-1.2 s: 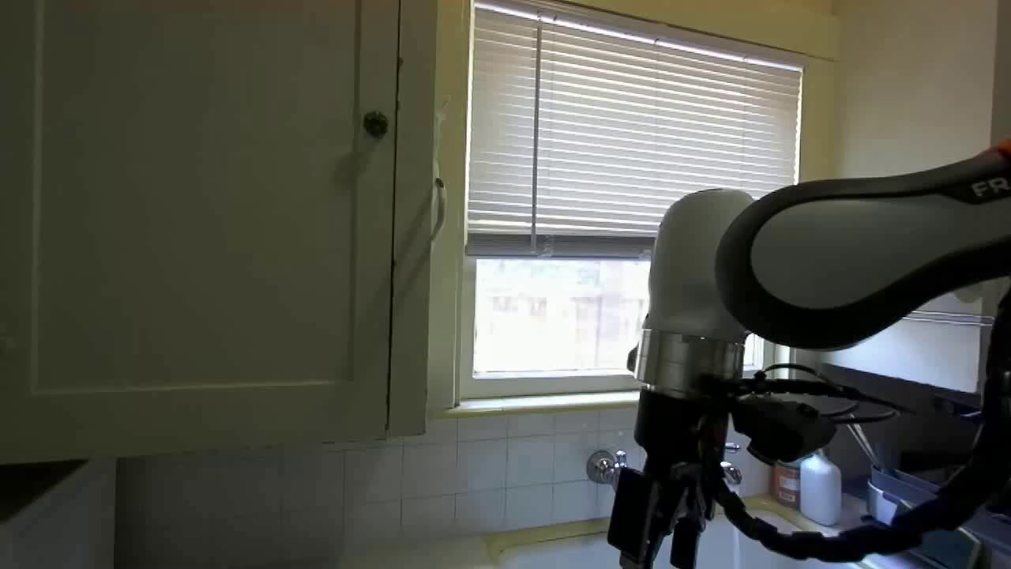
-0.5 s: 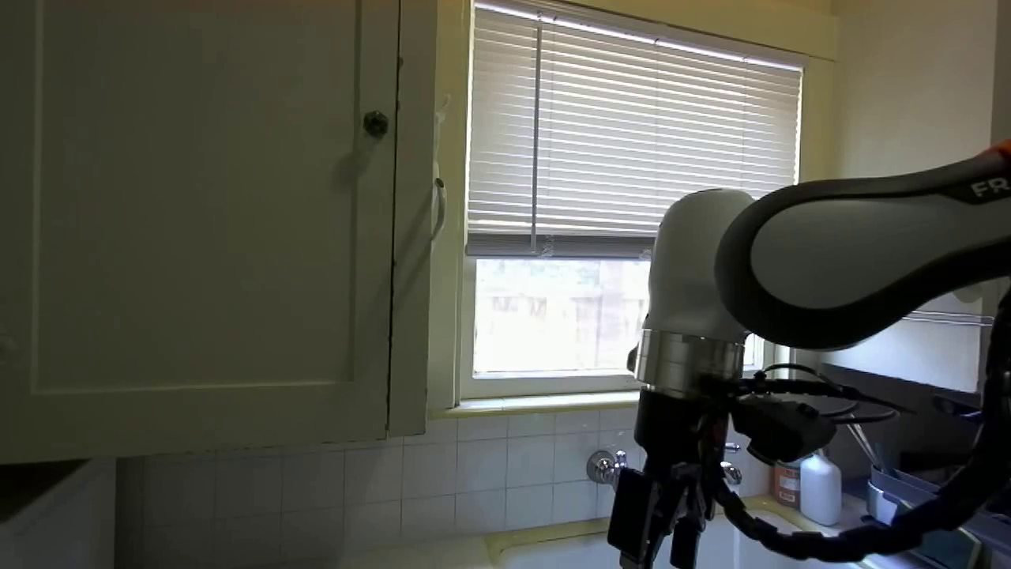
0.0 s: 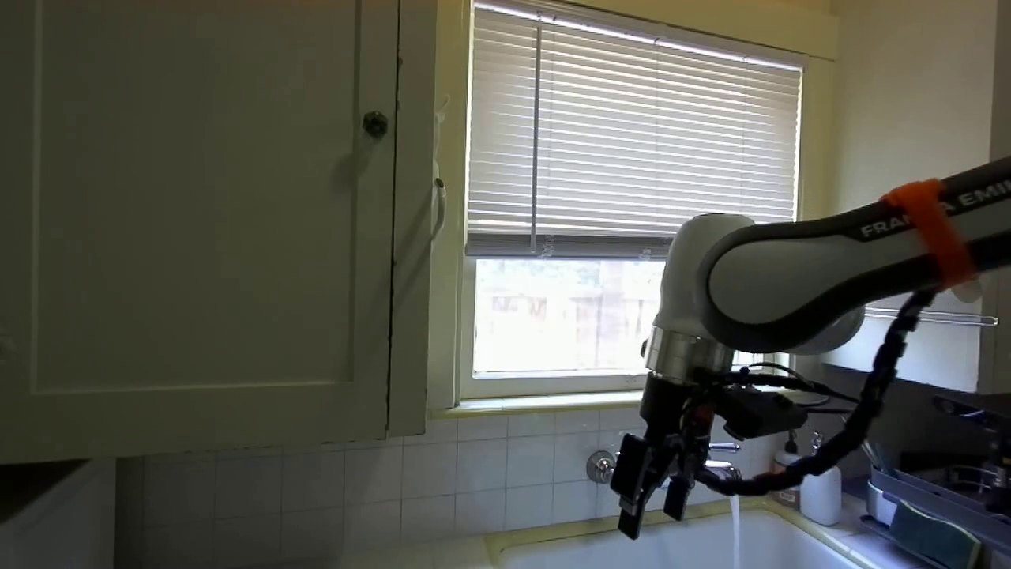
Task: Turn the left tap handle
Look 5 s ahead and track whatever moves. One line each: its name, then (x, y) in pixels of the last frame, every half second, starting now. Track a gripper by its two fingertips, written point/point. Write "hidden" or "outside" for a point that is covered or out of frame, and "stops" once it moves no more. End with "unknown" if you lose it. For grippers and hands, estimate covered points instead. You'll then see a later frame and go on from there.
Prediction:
gripper: (671, 516)/(630, 534) (682, 490)/(654, 509) (673, 486)/(648, 507) (664, 474)/(642, 495) (653, 461)/(645, 474) (651, 474)/(651, 474) (637, 481)/(637, 481) (632, 480)/(632, 480) (617, 477)/(617, 477) (605, 473)/(605, 473) (602, 472)/(602, 473)

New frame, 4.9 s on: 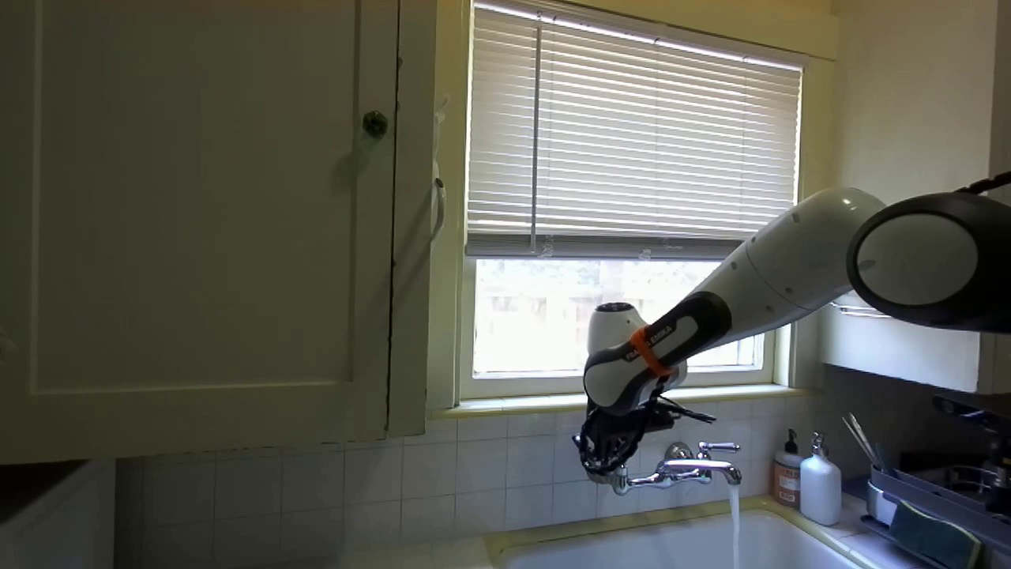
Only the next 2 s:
gripper: (603, 473)/(602, 473) (599, 473)/(599, 473) (602, 474)/(601, 474) (658, 465)/(635, 470) (719, 451)/(671, 459)

